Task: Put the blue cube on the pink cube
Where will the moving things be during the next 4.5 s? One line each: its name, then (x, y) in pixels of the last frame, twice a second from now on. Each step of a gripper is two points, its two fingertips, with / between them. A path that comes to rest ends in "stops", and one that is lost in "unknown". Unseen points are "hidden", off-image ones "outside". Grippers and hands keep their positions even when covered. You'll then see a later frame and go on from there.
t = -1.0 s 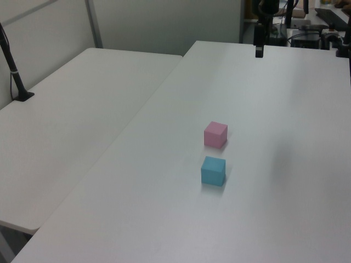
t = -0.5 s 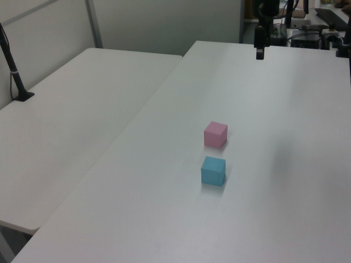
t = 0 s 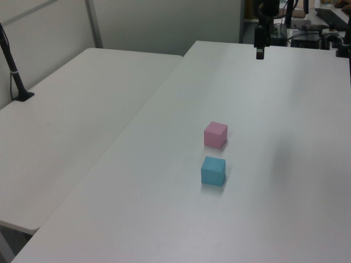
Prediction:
blue cube: (213, 171) (213, 171) (213, 171) (213, 171) (212, 170) (211, 148) (212, 126) (217, 122) stops
gripper: (266, 48)/(260, 60) (251, 70)/(246, 82) (231, 128)/(224, 144) (226, 155)/(219, 173) (219, 163)/(212, 177) (215, 145)/(210, 155) (216, 112)/(210, 120) (220, 113)/(215, 121) (225, 112)/(216, 122) (227, 81)/(214, 93)

